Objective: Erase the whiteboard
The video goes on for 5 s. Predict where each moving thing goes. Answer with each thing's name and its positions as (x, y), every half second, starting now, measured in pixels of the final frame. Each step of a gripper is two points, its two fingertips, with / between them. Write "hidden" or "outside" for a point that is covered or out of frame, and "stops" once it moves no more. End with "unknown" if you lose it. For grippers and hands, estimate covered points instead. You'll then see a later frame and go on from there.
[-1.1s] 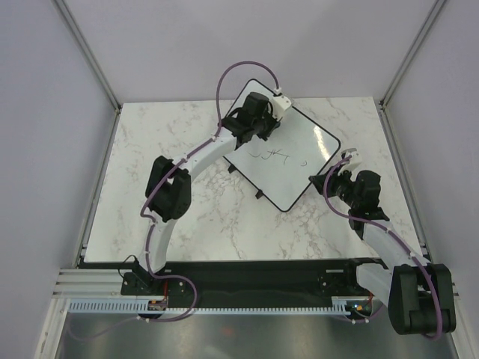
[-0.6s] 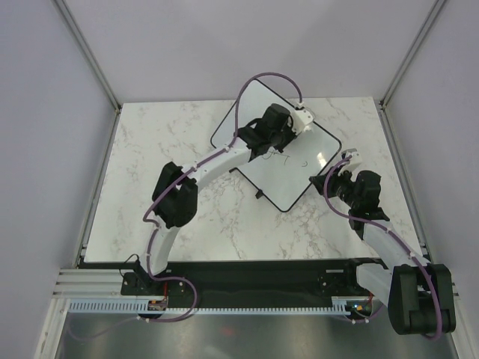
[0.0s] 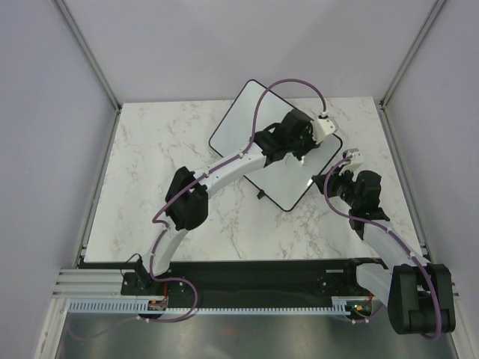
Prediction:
small blue eraser: hidden (301, 151) (310, 172) (276, 150) (272, 152) (295, 178) (272, 158) (245, 142) (273, 168) (251, 156) (233, 150)
robot's left gripper: (308, 146)/(309, 146) (301, 153)/(301, 153) (310, 172)/(310, 173) (278, 150)/(278, 150) (262, 143)/(263, 143) (298, 183)/(298, 183) (262, 153)/(263, 153) (241, 142)/(241, 142) (279, 174)/(279, 175) (256, 159)/(256, 159) (233, 152)/(234, 152)

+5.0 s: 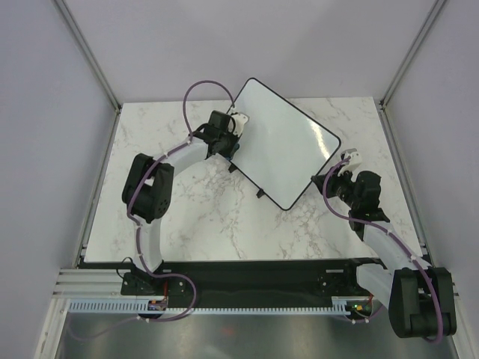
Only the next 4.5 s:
small blue eraser: (233, 150) (282, 188) (290, 214) (279, 193) (204, 168) (161, 173) (156, 177) stops
robot's left gripper: (233, 152)/(234, 152) (282, 190)/(282, 190) (290, 216)/(290, 216) (279, 192)/(279, 193) (199, 167)/(200, 167) (156, 171)/(157, 171) (153, 176)/(161, 179) (149, 172)/(170, 180) (151, 166)/(173, 175) (142, 192)/(166, 201)
robot's right gripper: (313, 177)/(314, 177) (314, 177)/(316, 176) (313, 177)/(314, 176) (311, 177)/(313, 177) (312, 180)/(313, 179) (312, 180)/(314, 179) (309, 182)/(315, 180) (306, 182)/(319, 179) (310, 182)/(331, 180) (344, 181)/(366, 194)

